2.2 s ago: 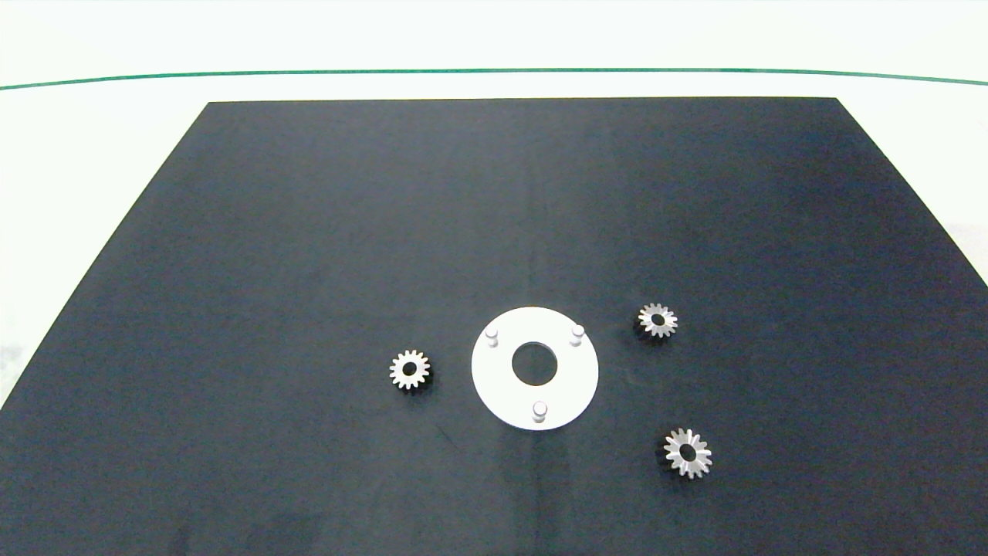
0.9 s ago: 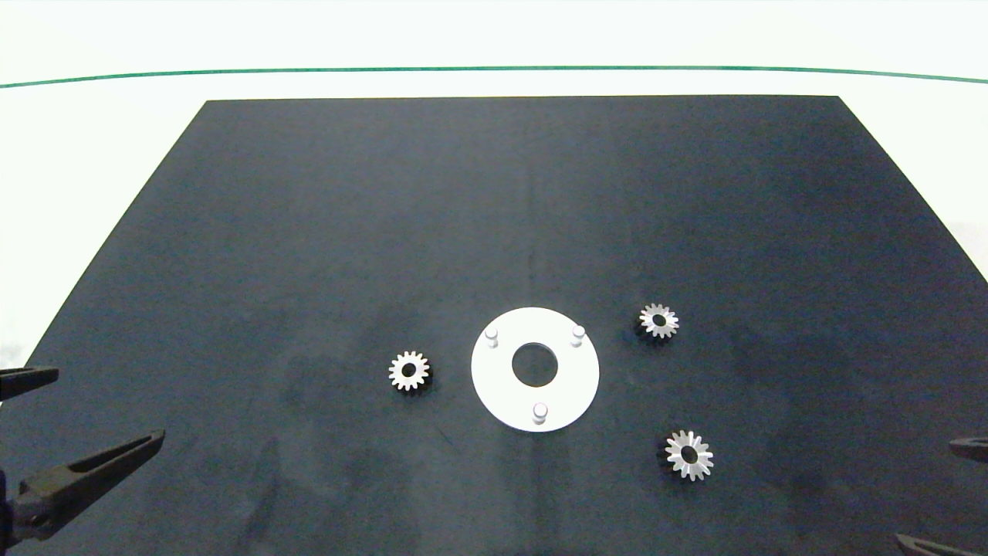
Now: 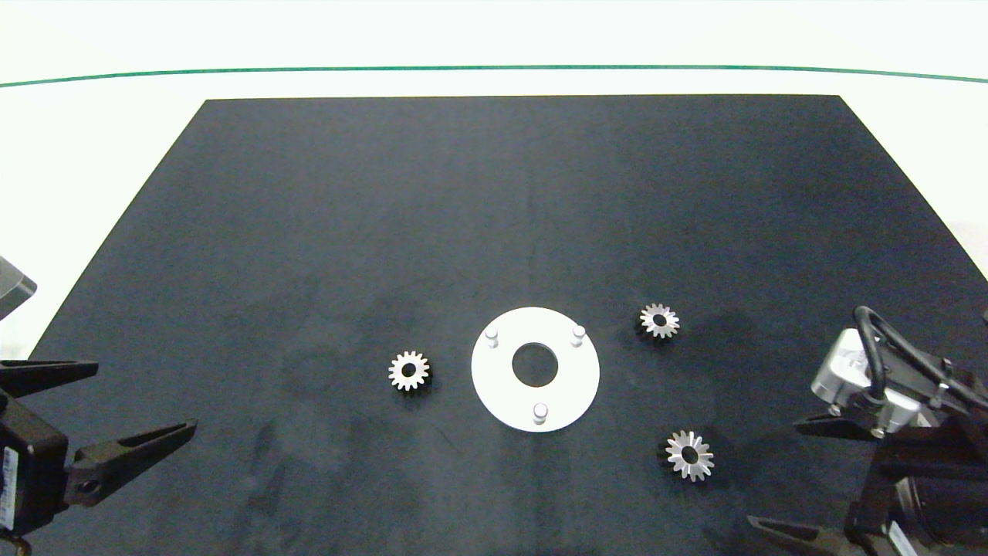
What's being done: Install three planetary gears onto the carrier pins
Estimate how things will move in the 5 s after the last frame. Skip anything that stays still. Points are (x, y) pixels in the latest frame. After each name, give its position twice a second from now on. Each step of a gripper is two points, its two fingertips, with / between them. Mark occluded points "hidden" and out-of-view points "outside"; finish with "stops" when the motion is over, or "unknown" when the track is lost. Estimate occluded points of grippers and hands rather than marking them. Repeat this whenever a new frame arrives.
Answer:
robot's right gripper: (758, 517)/(804, 423) (708, 506)/(756, 419) (676, 502)/(725, 415) (658, 499)/(704, 420) (663, 483)/(703, 419) (665, 476)/(698, 425) (669, 471)/(693, 433) (669, 459)/(685, 435) (673, 455)/(682, 442) (678, 451)/(679, 449) (683, 447)/(683, 447)

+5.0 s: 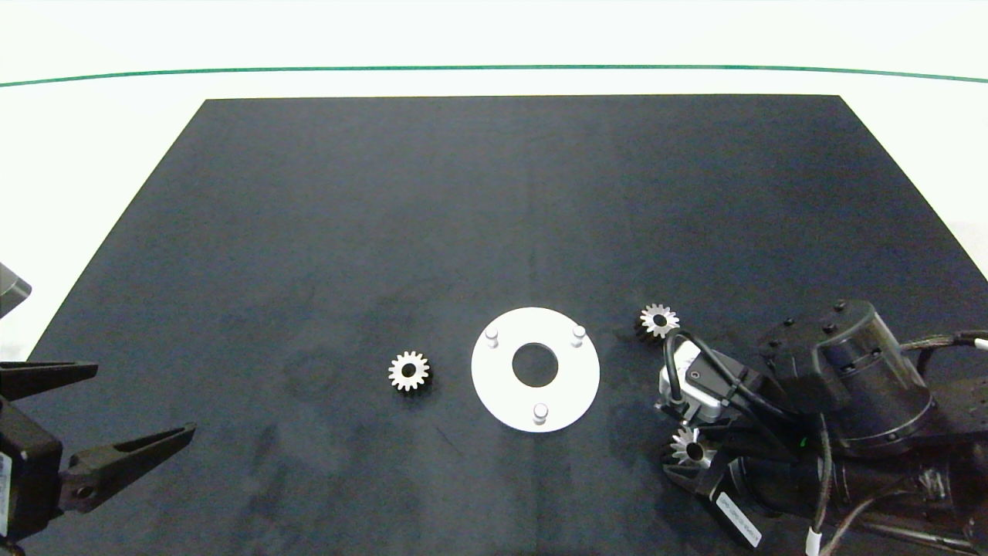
small metal gear: (692, 453) (693, 436) (646, 399) (590, 390) (562, 401) (554, 412) (548, 412) (542, 409) stops
robot's left gripper: (94, 374)/(192, 434) (85, 364)/(186, 424) (44, 356)/(153, 420) (33, 351)/(144, 417) stops
robot's right gripper: (683, 447)/(683, 447) (682, 438)/(683, 437) (642, 380)/(643, 379) (584, 386)/(585, 385) (558, 393)/(558, 392) (548, 405)/(548, 404) (536, 399)/(536, 398) (538, 401)/(539, 401) (536, 402)/(537, 402) (510, 451)/(557, 361) (515, 441)/(565, 352)

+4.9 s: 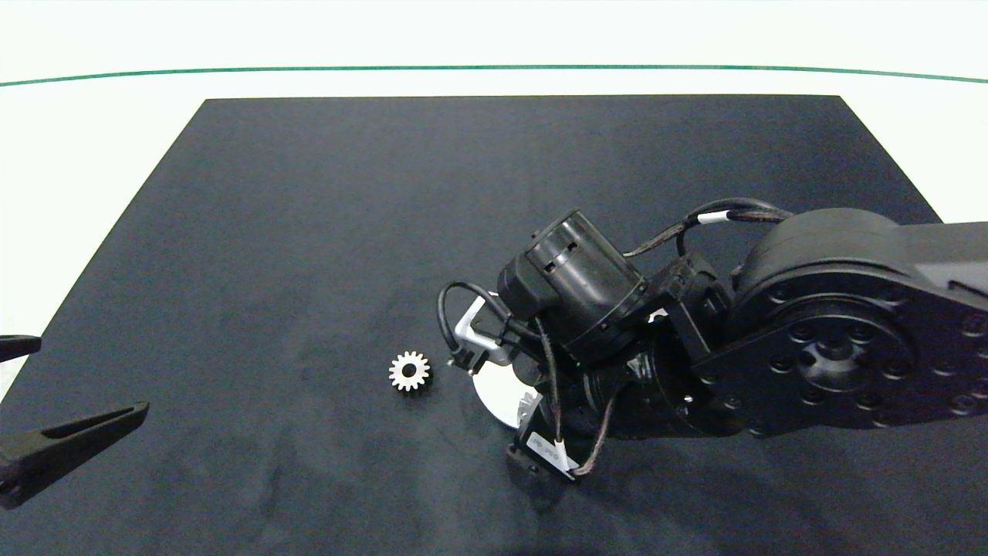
robot's right gripper: (512, 447)/(560, 358) (629, 357)/(693, 279) (732, 335)/(810, 275) (698, 352)/(765, 300) (664, 345)/(726, 294) (639, 345)/(698, 295) (627, 344)/(680, 301) (631, 339)/(674, 305) (640, 332)/(675, 306) (640, 330)/(666, 311) (644, 328)/(661, 315)

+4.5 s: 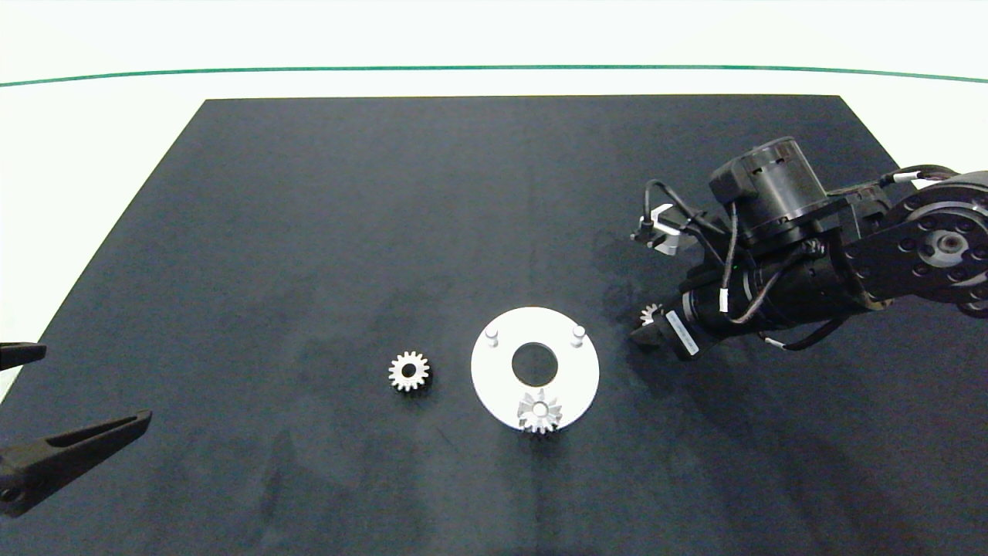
small metal gear: (658, 323) (658, 323) (658, 323) (659, 322) (665, 319) (650, 318) (622, 319) (594, 320) (583, 321) stops
robot's right gripper: (640, 330)/(666, 311) (644, 328)/(661, 315) (649, 325)/(658, 318) (653, 323)/(655, 321) (659, 321)/(661, 319) (643, 322)/(645, 320) (607, 306)/(609, 304) (585, 318)/(587, 316) stops

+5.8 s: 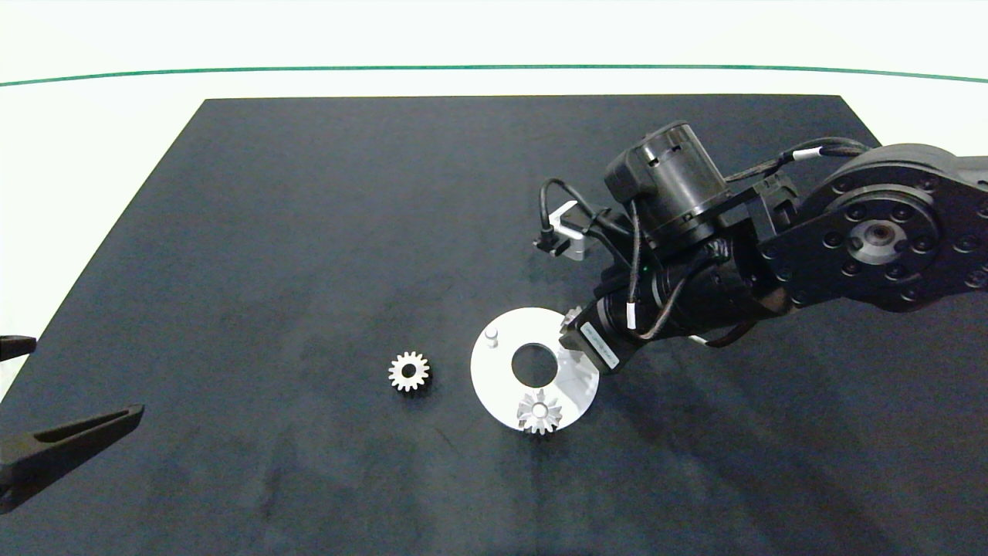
robot's left gripper: (30, 350)/(140, 418) (29, 350)/(140, 418) (34, 353)/(144, 420) (91, 375)/(188, 437) (193, 352)/(275, 409) (268, 360)/(338, 417) (326, 349)/(394, 409) (361, 350)/(426, 411) (373, 351)/(435, 410) (382, 355)/(435, 404) (386, 359)/(431, 399)
robot's right gripper: (549, 353)/(606, 296) (550, 353)/(606, 296) (623, 350)/(687, 289) (851, 472)/(929, 399) (910, 522)/outside (908, 526)/outside stops

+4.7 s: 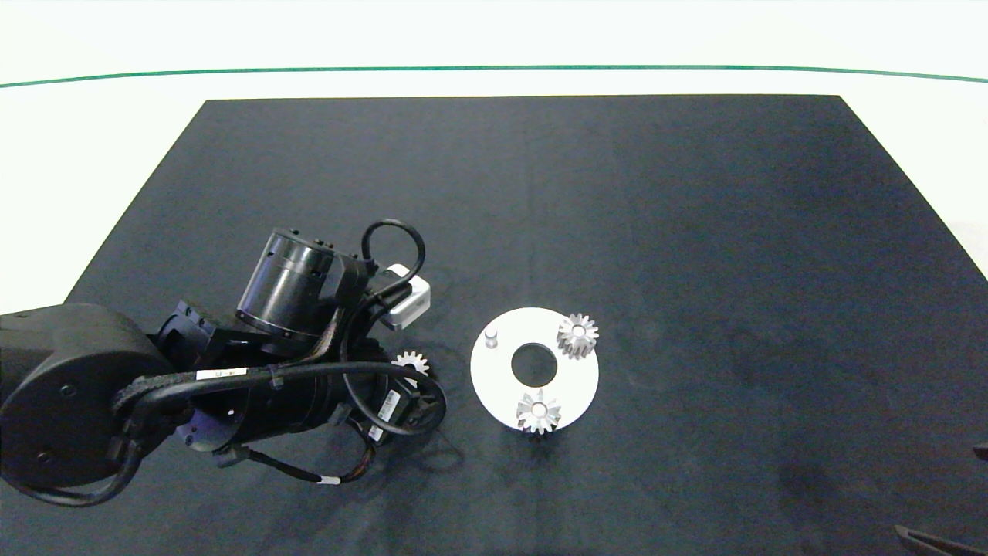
small metal gear: (409, 372) (409, 372) (408, 371) (408, 369) (409, 371) (409, 372) (412, 370) (422, 346) (447, 326) (473, 320) (489, 318)
robot's left gripper: (383, 356)/(434, 403) (388, 360)/(429, 398) (394, 366)/(425, 394) (400, 367)/(422, 387) (407, 374)/(419, 385) (410, 380)/(414, 384) (413, 384)/(413, 384) (422, 358)/(422, 358) (449, 329)/(449, 329) (478, 328)/(478, 328) (494, 328)/(494, 328)
robot's right gripper: (910, 529)/outside (909, 532)/outside (909, 532)/outside (908, 533)/outside (908, 537)/outside (908, 539)/outside (909, 540)/outside (933, 536)/outside (960, 540)/outside (961, 546)/outside (963, 548)/outside

